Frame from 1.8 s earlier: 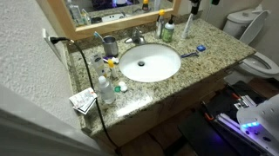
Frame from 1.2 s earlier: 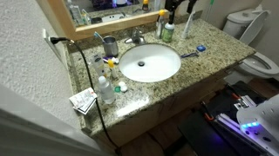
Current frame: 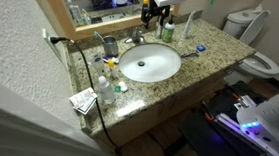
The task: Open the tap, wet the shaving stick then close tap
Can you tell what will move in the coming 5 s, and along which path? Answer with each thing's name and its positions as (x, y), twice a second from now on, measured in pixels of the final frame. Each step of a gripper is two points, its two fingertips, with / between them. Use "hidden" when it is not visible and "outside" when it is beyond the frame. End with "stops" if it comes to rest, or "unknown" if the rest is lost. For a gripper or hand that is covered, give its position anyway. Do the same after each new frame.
gripper: (160, 25)/(147, 28) (159, 25)/(146, 28) (155, 22)/(142, 24) (152, 25)/(139, 26) (151, 26)/(138, 28) (145, 34)/(134, 36) (140, 35)/(133, 37) (139, 34)/(129, 36) (146, 27)/(134, 32) (152, 19)/(138, 23) (152, 24)/(140, 28)

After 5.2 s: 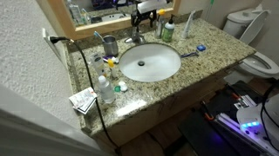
gripper: (151, 27)/(138, 32) (146, 34)/(136, 37) (143, 28)/(138, 30) (149, 29)/(140, 32) (148, 29)/(137, 33) (143, 32)/(138, 34) (140, 32)/(137, 32) (138, 20)/(133, 19) (151, 27)/(139, 29) (149, 33)/(138, 35) (143, 32)/(138, 33)

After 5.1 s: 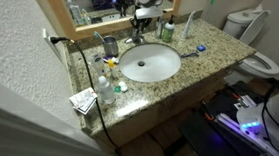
gripper: (142, 32)/(138, 33) (141, 31)/(137, 31) (140, 26)/(137, 25) (149, 6)/(142, 4) outside outside/(194, 4) (224, 4)/(203, 7) (223, 7)/(201, 9) (204, 27)/(185, 24) (197, 30)/(181, 25) (187, 45)/(177, 37)

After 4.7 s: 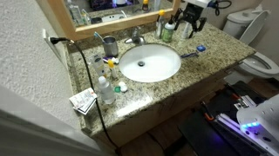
blue razor: (191, 55) (191, 55) (191, 55) (191, 55) (191, 55) (191, 55) (191, 55) (190, 55) (190, 54) (187, 56) (181, 60)
gripper: (190, 37)/(176, 30) (187, 47)/(177, 38) (188, 50)/(179, 42) (189, 52)/(180, 45) (189, 52)/(180, 45) (189, 52)/(180, 45) (188, 57)/(181, 49) (188, 58)/(182, 52) (186, 55)/(185, 54) (184, 60)/(183, 59) (176, 63)/(174, 62)

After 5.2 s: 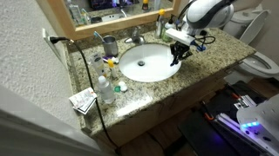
blue razor: (179, 62) (169, 58) (159, 55) (152, 53) (146, 51) (141, 49) (138, 48) (138, 48) (139, 48) (140, 48) (143, 47)
gripper: (176, 64)/(174, 62) (160, 58)/(158, 57) (156, 58)/(154, 57) (147, 59)/(145, 58) (144, 56)/(142, 54) (136, 53)/(135, 52) (136, 52)/(134, 51) (136, 52)/(134, 51) (137, 52)/(136, 51) stops

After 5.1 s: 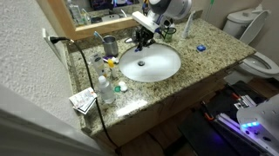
blue razor: (143, 47) (161, 43) (177, 41) (192, 39) (204, 36) (203, 36) (199, 48) (194, 54) stops
gripper: (140, 51)/(139, 49) (157, 45)/(156, 44) (165, 41)/(164, 39) (185, 39)/(184, 37) (202, 36)/(202, 35) (199, 36)/(199, 34) (194, 52)/(193, 50) (190, 55)/(190, 53) (190, 55)/(187, 48) (199, 38)/(192, 27) (195, 38)/(185, 25)

